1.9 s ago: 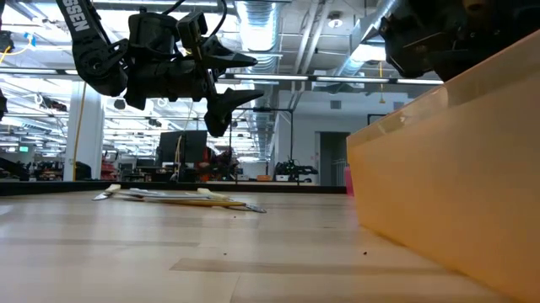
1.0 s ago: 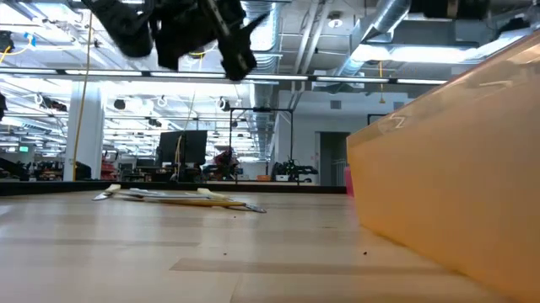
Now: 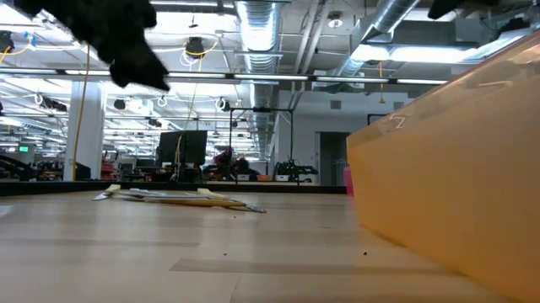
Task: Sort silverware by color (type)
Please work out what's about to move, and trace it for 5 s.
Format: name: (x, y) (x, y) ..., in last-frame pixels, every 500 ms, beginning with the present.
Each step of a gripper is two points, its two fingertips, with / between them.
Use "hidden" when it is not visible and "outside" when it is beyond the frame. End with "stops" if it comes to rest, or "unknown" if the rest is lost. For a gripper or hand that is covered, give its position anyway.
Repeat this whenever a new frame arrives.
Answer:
gray plastic knife: (160, 194) (160, 194) (160, 194) (158, 194) (156, 193) (154, 193) (182, 126) (203, 25) (189, 1) stops
yellow plastic knife: (202, 199) (202, 199) (202, 199) (221, 198) (238, 197) (245, 196) stops
yellow plastic knife: (181, 202) (181, 202) (181, 202) (178, 202) (173, 202) (163, 202) (153, 203) (148, 204) stops
gray plastic knife: (162, 197) (162, 197) (162, 197) (158, 197) (153, 197) (143, 197) stops
cream-handled metal knife: (230, 200) (230, 200) (230, 200) (252, 198) (274, 197) (296, 195) stops
cream-handled metal knife: (107, 193) (107, 193) (107, 193) (103, 193) (99, 193) (91, 193) stops
robot's left gripper: (170, 88)/(170, 75) (168, 147)/(167, 146) (170, 182)/(162, 187) (166, 203)/(157, 208) (159, 208)/(158, 208) (170, 195)/(169, 195) (203, 130)/(203, 130) (218, 8)/(218, 7) outside outside outside
robot's right gripper: outside/(432, 20) (398, 5)/(400, 23) (396, 9)/(398, 26) (396, 9)/(399, 26) (396, 9)/(398, 26) (394, 7)/(397, 24) (366, 4)/(372, 19) (262, 13)/(275, 28) outside outside outside

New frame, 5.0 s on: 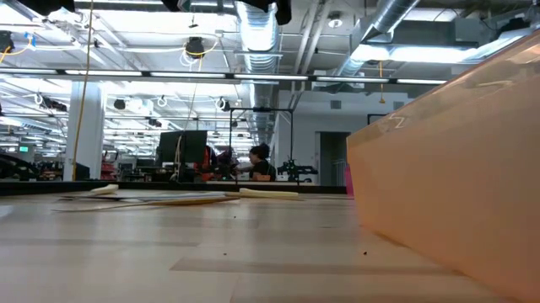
gray plastic knife: (185, 0) (188, 0) (193, 0) (203, 0) (207, 1) (232, 3) hidden hidden hidden hidden hidden
robot's left gripper: outside outside outside outside outside outside (204, 6)/outside (203, 23)/(203, 5) (202, 33)/(202, 15) (200, 39)/(201, 22) (200, 41)/(201, 25)
robot's right gripper: outside outside outside outside outside outside (276, 27)/(277, 28) (321, 85)/(322, 85) (387, 116)/(388, 115) (422, 158)/(423, 157) (428, 176)/(428, 175)

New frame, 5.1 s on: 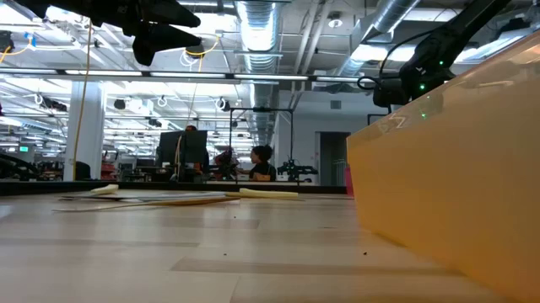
robot's left gripper: (200, 41)/(201, 25) (200, 41)/(201, 25) (200, 41)/(201, 25) (200, 40)/(202, 24) (200, 41)/(201, 25) (200, 41)/(201, 25) (201, 44)/(202, 28) (213, 84)/(212, 74) (220, 132)/(221, 128) (219, 156)/(216, 145) (219, 131)/(212, 118)
robot's right gripper: (428, 178)/(428, 177) (428, 180)/(428, 179) (434, 190)/(435, 190) (434, 190)/(435, 189) (434, 190)/(436, 189) (432, 191)/(437, 188) (425, 176)/(430, 173) (402, 129)/(407, 132) (399, 69)/(400, 80) (405, 91)/(403, 102) (389, 139)/(389, 147)

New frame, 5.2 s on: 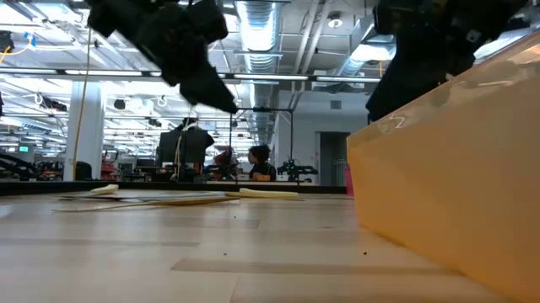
yellow plastic knife: (245, 196) (245, 196) (245, 196) (245, 196) (245, 196) (245, 196) (246, 196) (250, 189) (248, 164) (246, 138) (231, 77)
robot's left gripper: (235, 112)/(232, 103) (224, 136)/(221, 134) (229, 162)/(222, 162) (231, 171)/(224, 172) (229, 172)/(222, 173) (226, 180)/(220, 182) (228, 207)/(222, 208) (225, 210)/(225, 210) (215, 195)/(215, 195) (229, 154)/(229, 154) (220, 98)/(220, 97)
robot's right gripper: (371, 116)/(374, 126) (372, 94)/(374, 106) (369, 94)/(371, 106) (363, 97)/(366, 108) (358, 100)/(361, 110) (357, 99)/(360, 109) (358, 100)/(361, 110) (358, 99)/(361, 109) (356, 91)/(360, 103) (352, 71)/(354, 86) (348, 40)/(352, 56)

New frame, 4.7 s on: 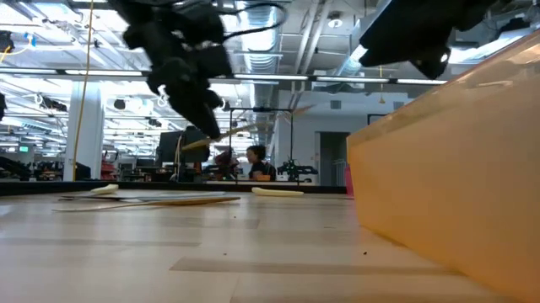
yellow plastic knife: (245, 128) (222, 43) (206, 6) (196, 2) (191, 0) (191, 0) (191, 0) (190, 1) (190, 2) (213, 3) hidden
robot's left gripper: (220, 139)/(220, 139) (219, 59)/(219, 58) outside outside outside outside outside outside outside (198, 27)/(193, 13) (188, 65)/(185, 49)
robot's right gripper: (361, 49)/(361, 69) (320, 11)/(325, 28) outside/(272, 11) outside outside outside outside outside outside outside outside

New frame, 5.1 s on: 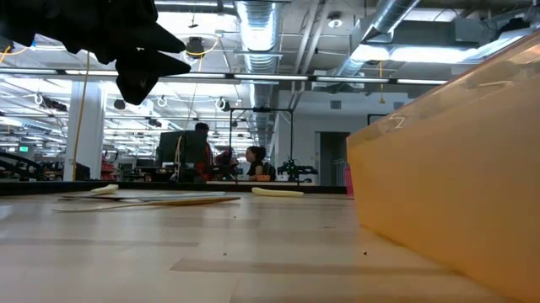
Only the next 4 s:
robot's left gripper: (188, 66)/(186, 50) (181, 69)/(177, 52) (176, 68)/(172, 51) (176, 69)/(172, 51) (175, 70)/(172, 53) (175, 73)/(172, 56) stops

